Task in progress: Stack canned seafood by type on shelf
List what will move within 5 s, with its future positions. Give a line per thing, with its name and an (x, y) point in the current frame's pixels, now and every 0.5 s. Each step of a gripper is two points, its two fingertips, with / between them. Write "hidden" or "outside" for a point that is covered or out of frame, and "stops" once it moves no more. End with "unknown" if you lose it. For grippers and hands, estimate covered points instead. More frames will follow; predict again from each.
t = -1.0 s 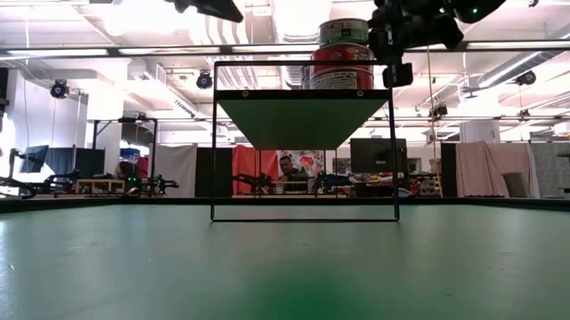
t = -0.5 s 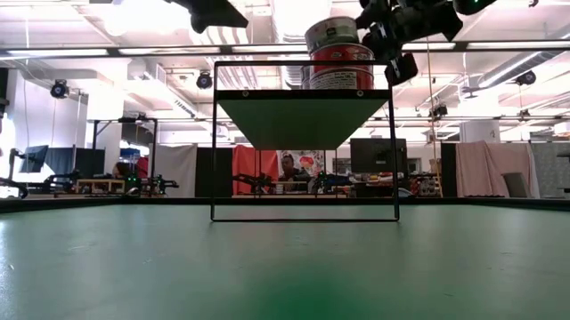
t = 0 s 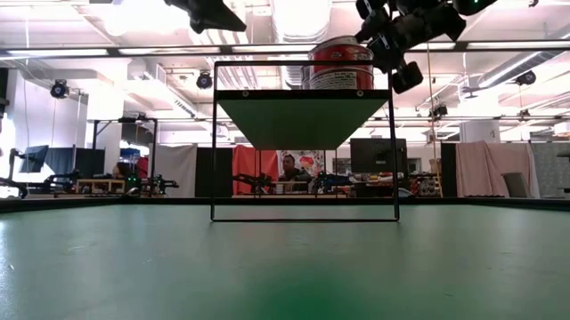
robot's left gripper: (244, 29)/(244, 29) (244, 31)/(244, 31) (244, 31)/(244, 31) (243, 31)/(243, 31) (244, 32)/(244, 32) (244, 32)/(244, 32) (243, 32)/(243, 32) (243, 32)/(243, 32) (247, 20)/(247, 20) outside outside
robot's right gripper: (343, 50)/(349, 63) (346, 55)/(353, 68) (348, 58)/(356, 72) (340, 50)/(351, 72) (339, 47)/(352, 71) (339, 46)/(354, 69) (344, 55)/(362, 77) (372, 29)/(390, 51) outside/(355, 20) outside outside

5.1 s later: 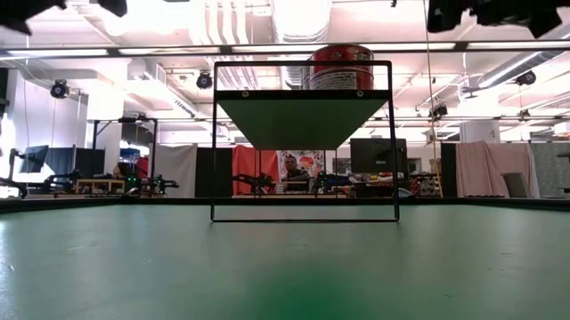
robot's left gripper: outside (126, 8)/(125, 6) (140, 76)/(139, 75) stops
robot's right gripper: outside (484, 21)/(445, 28) (450, 54)/(424, 60) (444, 62)/(420, 73) (457, 83)/(432, 98) (496, 70)/(457, 80) (453, 96)/(438, 99) stops

